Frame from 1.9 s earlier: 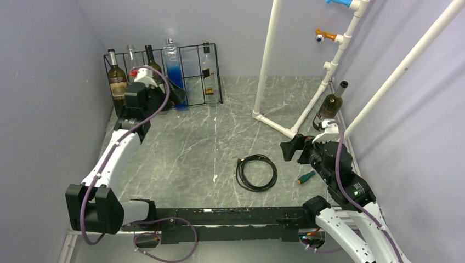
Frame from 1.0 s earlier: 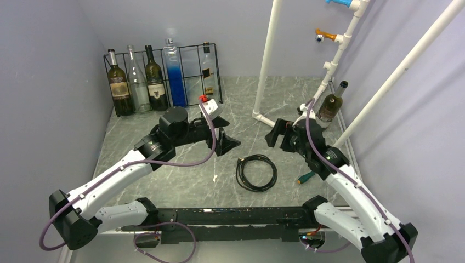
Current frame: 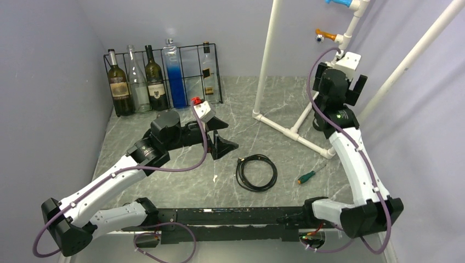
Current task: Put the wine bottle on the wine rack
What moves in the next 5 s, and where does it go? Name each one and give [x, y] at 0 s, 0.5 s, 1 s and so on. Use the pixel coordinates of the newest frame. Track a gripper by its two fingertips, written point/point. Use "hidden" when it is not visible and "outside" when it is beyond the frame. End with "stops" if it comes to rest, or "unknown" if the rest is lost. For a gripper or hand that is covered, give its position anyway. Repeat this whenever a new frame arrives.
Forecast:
dark green wine bottle: [329, 108] [329, 108] [328, 108] [325, 108] [311, 109] [264, 132] [238, 152] [239, 155] [238, 155] stops
robot's left gripper: [228, 126]/[238, 145] [227, 125]/[237, 145] [226, 125]/[237, 144] [225, 124]/[237, 143] [224, 125]/[237, 142] [225, 127]/[238, 143] [225, 129]/[239, 143] [232, 136]/[245, 149] [239, 142]/[249, 156] [242, 146]/[249, 156] [238, 144]/[247, 156]
robot's right gripper: [329, 79]/[355, 88] [330, 81]/[353, 88] [336, 85]/[354, 93] [333, 87]/[339, 90] [327, 91]/[333, 93] [285, 111]/[289, 113] [259, 128]/[262, 129] [260, 130]/[263, 131] [259, 130]/[262, 131] [259, 129]/[262, 131] [259, 127]/[266, 130]

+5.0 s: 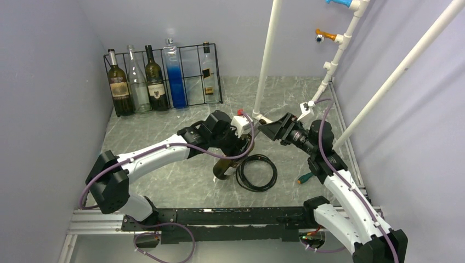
dark green wine bottle: [235, 155] [232, 153] [227, 150] [219, 125] [206, 94] [199, 79] [192, 76] stops
robot's left gripper: [237, 144]/[246, 156] [235, 143]/[244, 155] [227, 142]/[237, 153] [215, 122]/[229, 131] [200, 84]/[215, 86] [193, 72]/[208, 75] [184, 73]/[198, 71] [185, 76]/[199, 73] [184, 75]/[201, 70] [166, 61]/[186, 57] [122, 82]/[148, 87]
robot's right gripper: [259, 127]/[267, 130] [266, 124]/[277, 127] [285, 131]/[302, 134] [289, 138]/[309, 140] [291, 138]/[311, 140] [293, 138]/[314, 140] [292, 138]/[313, 140] [291, 138]/[312, 141] [291, 138]/[313, 141] [297, 132]/[319, 135] [323, 135]/[346, 137]

